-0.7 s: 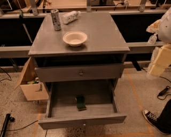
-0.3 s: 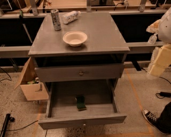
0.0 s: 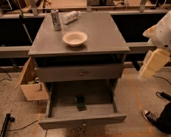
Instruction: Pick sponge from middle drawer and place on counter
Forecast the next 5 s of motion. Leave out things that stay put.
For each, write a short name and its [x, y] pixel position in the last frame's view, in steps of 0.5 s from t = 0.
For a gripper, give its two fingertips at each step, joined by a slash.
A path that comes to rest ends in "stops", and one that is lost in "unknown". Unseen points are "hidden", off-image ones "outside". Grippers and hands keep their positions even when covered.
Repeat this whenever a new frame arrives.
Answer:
robot gripper with yellow fingers: [141, 79]/[143, 34] [114, 98]/[125, 65] [94, 107]/[109, 81] [83, 111]/[99, 89] [80, 116]/[96, 95] [79, 111]/[95, 93] [75, 108]/[92, 92] [72, 106]/[90, 94] [72, 107]/[88, 96] [72, 107]/[86, 98] [73, 107]/[84, 100]

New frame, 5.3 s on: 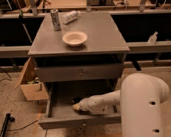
green and yellow sponge: [78, 104] [81, 98] [84, 92] [84, 90] [87, 86] [95, 65] [104, 45] [109, 29] [108, 23] [96, 21] [90, 24]
robot gripper with yellow fingers: [73, 106]/[83, 101] [77, 101]/[86, 94] [80, 96]/[90, 88] [79, 95]/[90, 86] [81, 91]/[92, 82] [90, 71]/[102, 61] [98, 51]/[111, 40] [103, 35]/[116, 25] [102, 28]/[114, 20] [92, 25]/[102, 18] [86, 25]/[101, 14]

